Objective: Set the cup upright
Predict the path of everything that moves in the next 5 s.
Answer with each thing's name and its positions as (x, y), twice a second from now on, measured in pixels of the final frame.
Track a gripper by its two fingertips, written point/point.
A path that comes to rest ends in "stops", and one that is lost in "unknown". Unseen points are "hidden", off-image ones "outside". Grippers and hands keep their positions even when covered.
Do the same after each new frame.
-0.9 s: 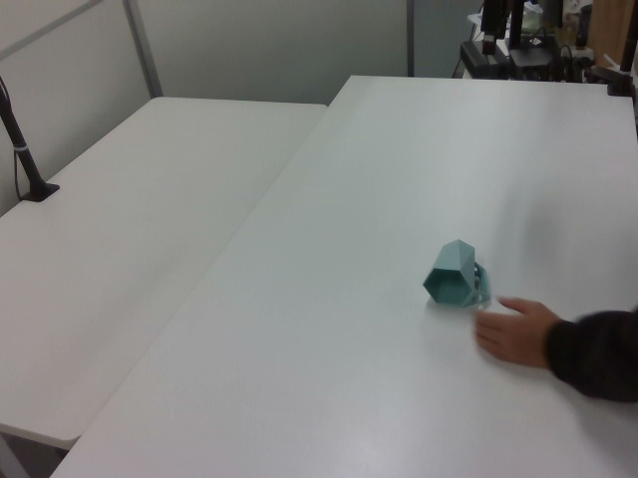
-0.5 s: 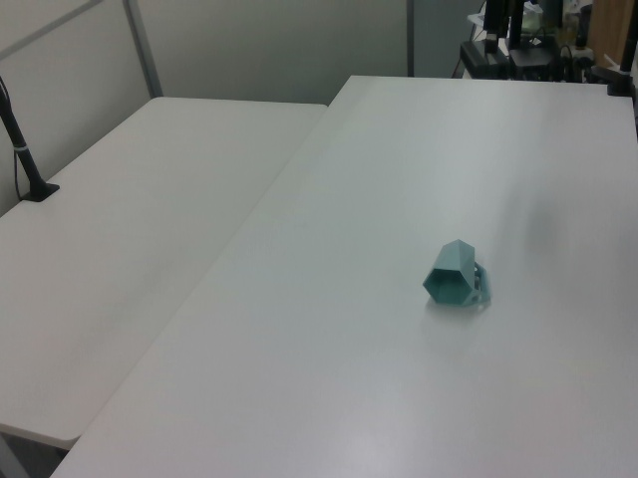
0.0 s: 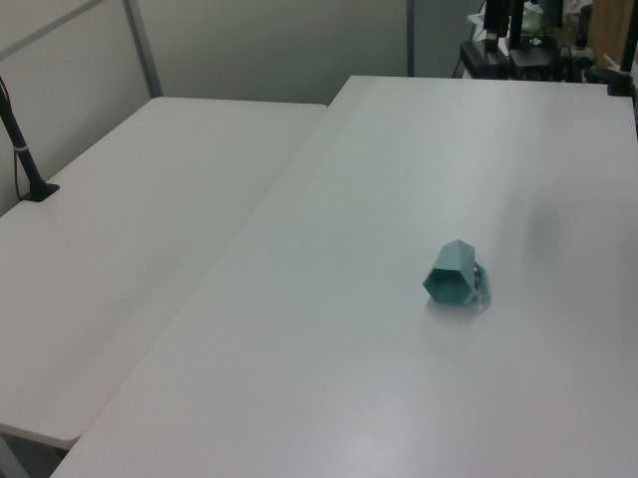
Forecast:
gripper: (500, 36)/(489, 50) (483, 64)/(470, 85) (465, 117)/(447, 153) (454, 181)/(438, 230) (455, 210)/(442, 262) (453, 237)/(444, 289) (453, 248)/(444, 298) (453, 249)/(445, 294) (453, 250)/(451, 265) (453, 250)/(451, 265) (448, 246)/(447, 255)

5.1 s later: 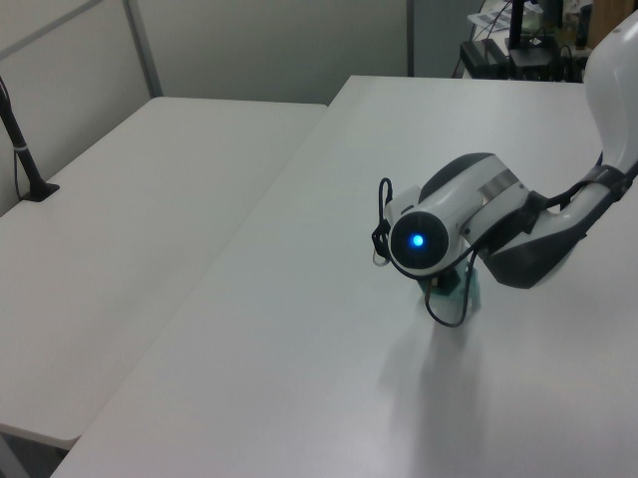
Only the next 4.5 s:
teal hexagonal mug: (447, 271) (434, 238) (426, 206) (426, 163) (454, 158) (454, 182) (452, 195) (452, 200) stops
gripper: (445, 245)/(444, 253) (440, 222)/(439, 224) (431, 187)/(430, 189) (435, 142)/(434, 144) (464, 141)/(463, 142) (467, 170)/(466, 171) (464, 182)/(462, 182) (469, 176)/(456, 183) (465, 88)/(436, 97) (488, 49)/(476, 63)

